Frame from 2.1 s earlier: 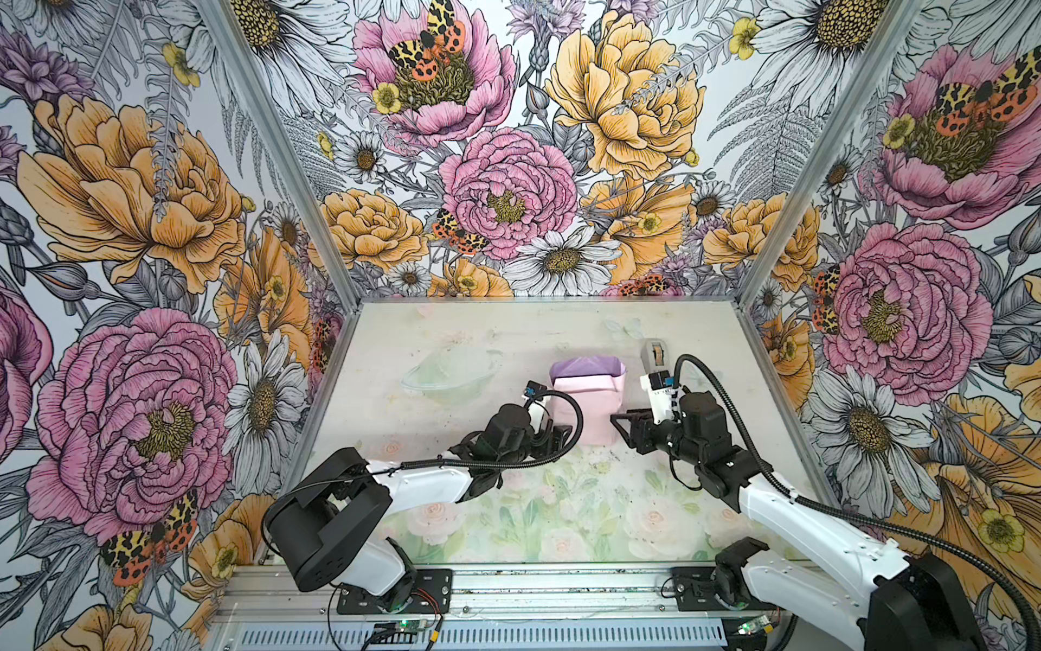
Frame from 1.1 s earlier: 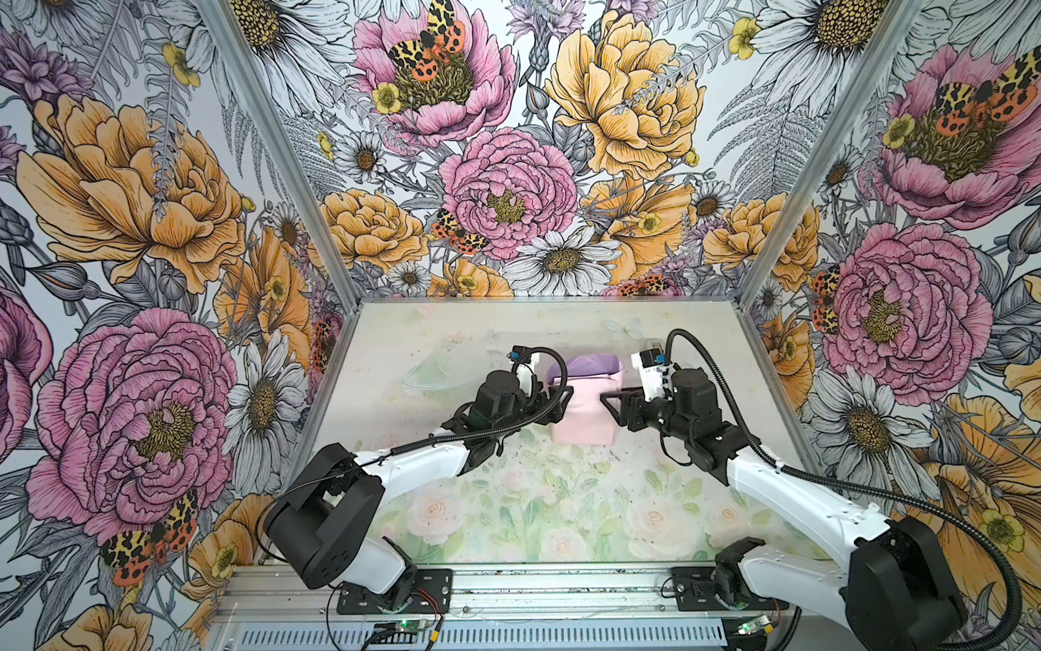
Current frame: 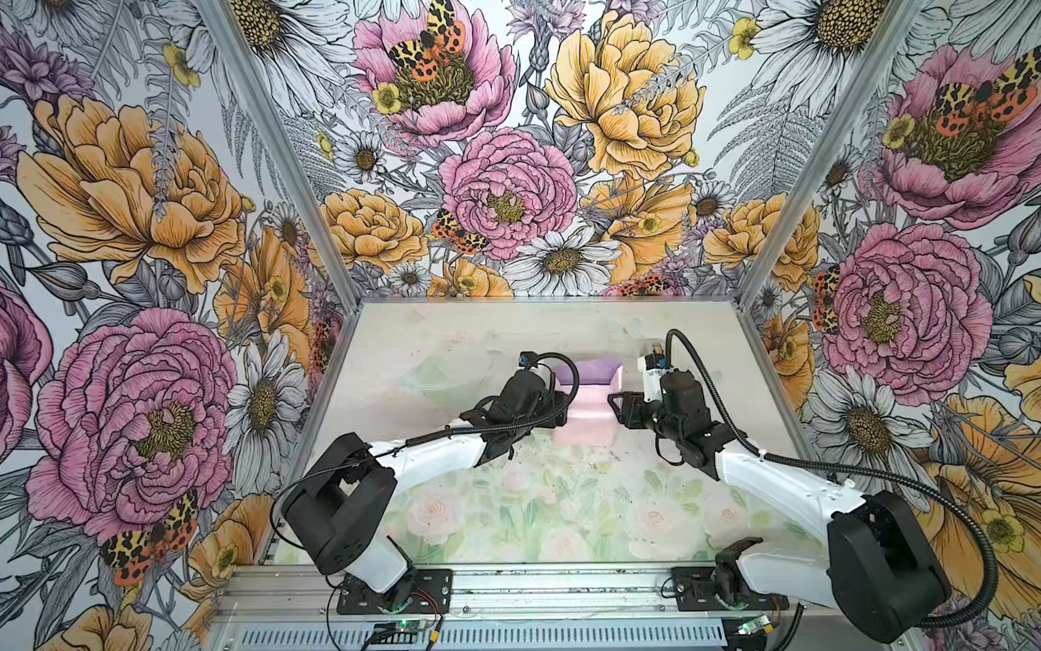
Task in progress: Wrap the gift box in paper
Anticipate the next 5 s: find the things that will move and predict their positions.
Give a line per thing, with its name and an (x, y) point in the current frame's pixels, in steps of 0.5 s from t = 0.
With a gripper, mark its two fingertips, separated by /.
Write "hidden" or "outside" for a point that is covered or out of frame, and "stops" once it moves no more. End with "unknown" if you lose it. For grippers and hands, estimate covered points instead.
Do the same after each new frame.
robot's left gripper: (537, 399)/(568, 400) (538, 399)/(569, 399) (538, 396)/(572, 399) (501, 391)/(533, 386) (538, 405)/(563, 406) (549, 397)/(568, 397) stops
robot's right gripper: (611, 398)/(628, 399) (612, 398)/(628, 400) (617, 402)/(635, 401) (629, 392)/(646, 392) (611, 397)/(627, 396) (615, 399)/(625, 398) (615, 396)/(621, 395) (611, 396)/(622, 395) (614, 394)/(622, 394) (630, 378)/(643, 378) (621, 389)/(634, 391)

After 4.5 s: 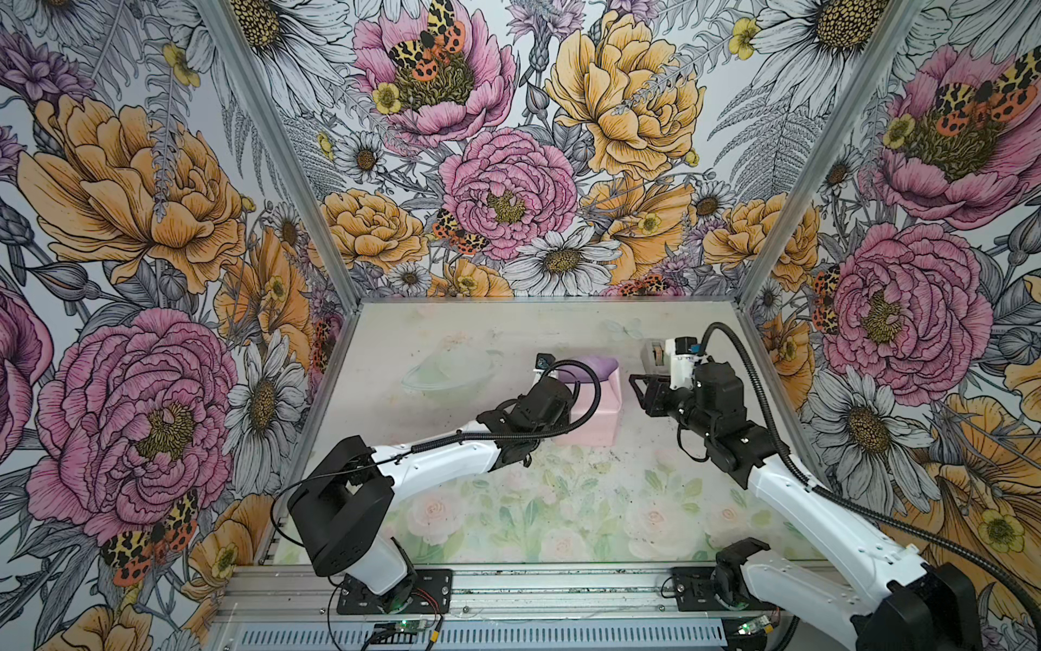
robot's left gripper: (554, 398)/(560, 399) (555, 398)/(560, 399) (555, 398)/(560, 399) (554, 398)/(561, 399) (554, 398)/(561, 399) (552, 396)/(561, 397) (534, 374)/(562, 375) (496, 385)/(521, 380) (523, 395)/(546, 392) (544, 395)/(566, 393) (536, 386)/(558, 384)
robot's right gripper: (630, 378)/(643, 378) (622, 389)/(634, 391) (606, 394)/(619, 396) (606, 384)/(619, 386) (613, 378)/(627, 381) (601, 391)/(614, 392) stops

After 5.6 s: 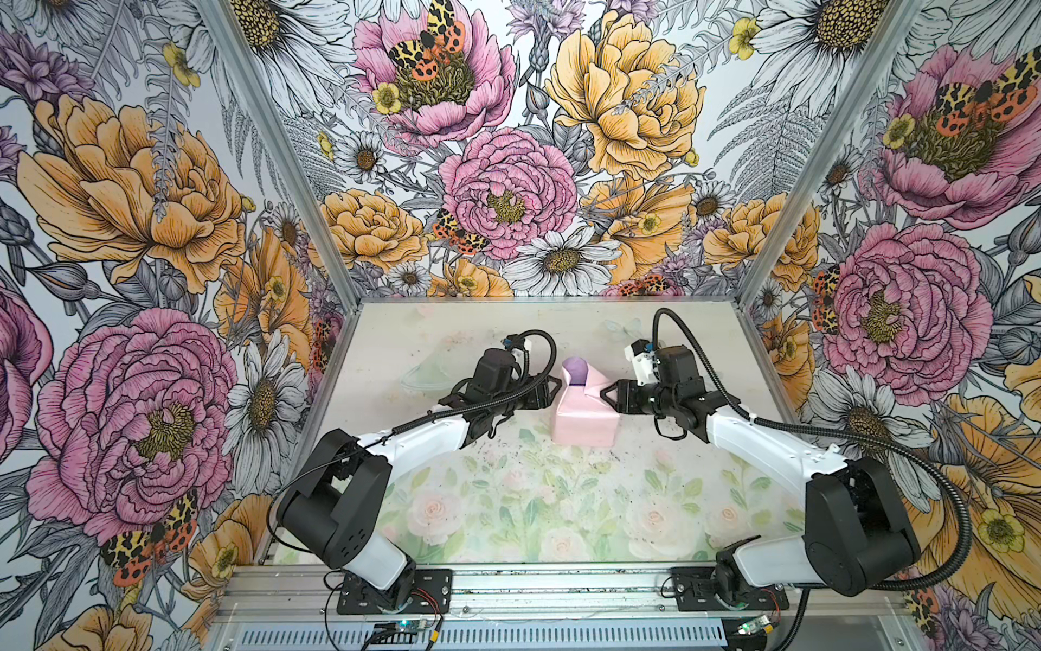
robot's left gripper: (539, 384)/(560, 384) (549, 393)/(570, 394) (548, 392)/(569, 394) (549, 390)/(570, 392) (556, 380)/(574, 384) (564, 380)/(579, 386) stops
robot's right gripper: (602, 394)/(616, 395) (602, 395)/(616, 395) (594, 396)/(612, 393) (586, 388)/(605, 383) (585, 389)/(604, 383) (585, 390)/(603, 385) (585, 392)/(602, 386) (610, 382)/(626, 379) (601, 426)/(612, 427) (599, 419)/(609, 421) (610, 406)/(624, 411)

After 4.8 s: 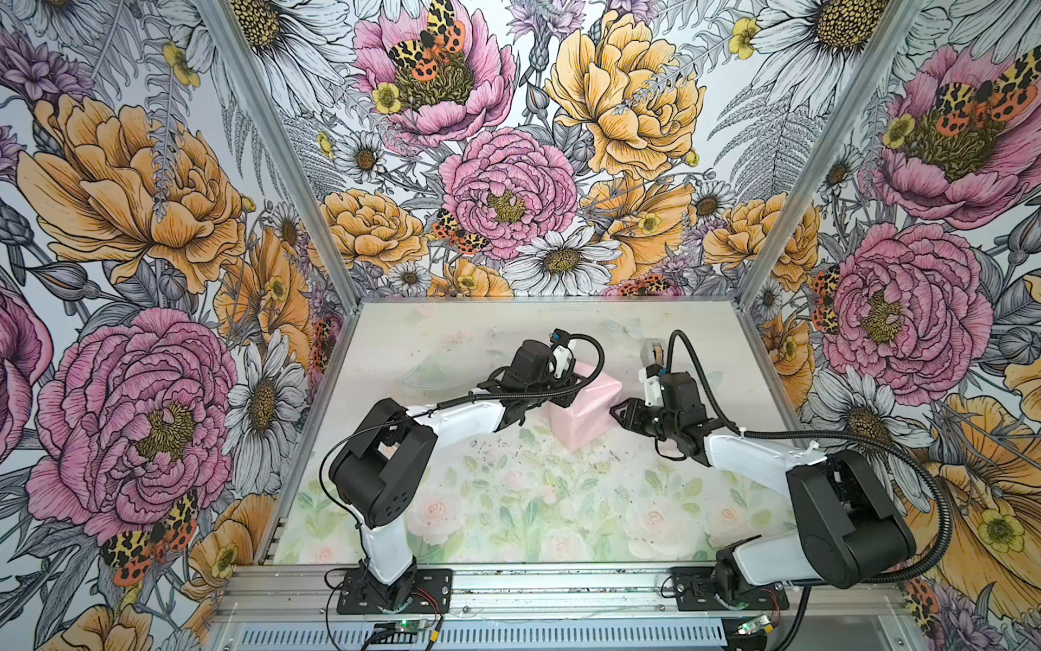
robot's left gripper: (572, 376)/(585, 381) (573, 383)/(586, 388) (574, 384)/(587, 390) (574, 390)/(588, 396) (573, 391)/(585, 396) (570, 389)/(582, 394) (566, 377)/(578, 381) (574, 381)/(579, 383) (575, 384)/(585, 389) (581, 385)/(590, 390) (583, 392)/(596, 401)
robot's right gripper: (610, 411)/(620, 414) (608, 391)/(621, 402) (596, 395)/(608, 410) stops

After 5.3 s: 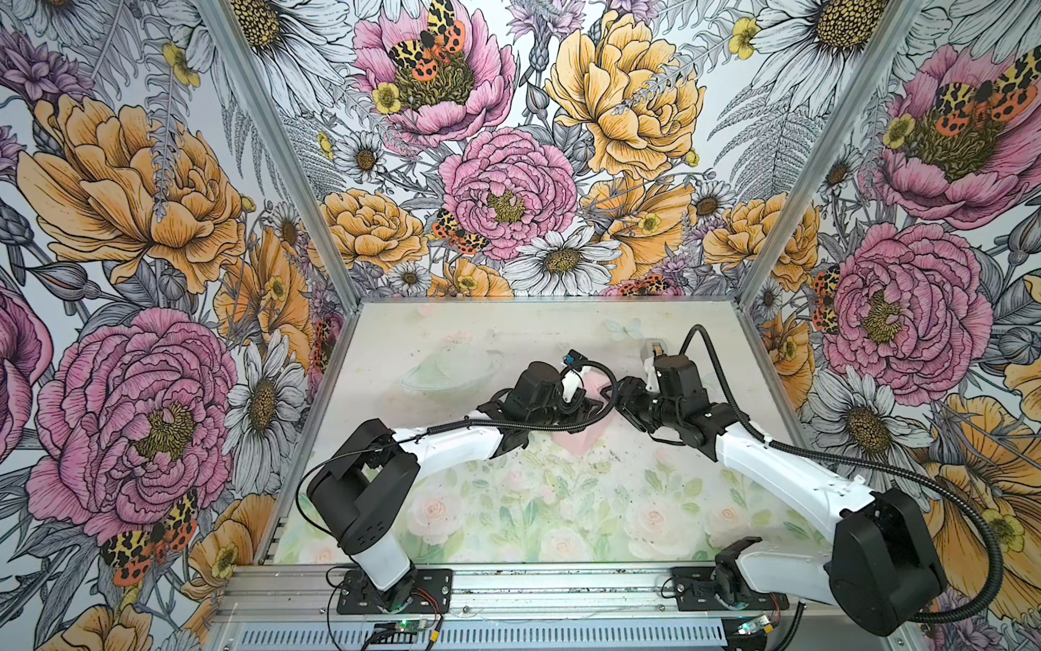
robot's left gripper: (583, 393)/(602, 406) (580, 393)/(600, 410) (582, 395)/(602, 414) (564, 385)/(587, 399) (548, 395)/(573, 400) (552, 394)/(577, 399) (546, 392)/(571, 394) (538, 393)/(562, 388) (546, 401)/(570, 397) stops
robot's right gripper: (602, 392)/(617, 406) (594, 389)/(609, 403) (583, 397)/(599, 410) (589, 400)/(598, 407) (589, 400)/(598, 407) (594, 395)/(610, 405) (593, 398)/(600, 402) (582, 395)/(587, 398) (581, 395)/(586, 398) (635, 363)/(644, 368) (667, 354)/(677, 356)

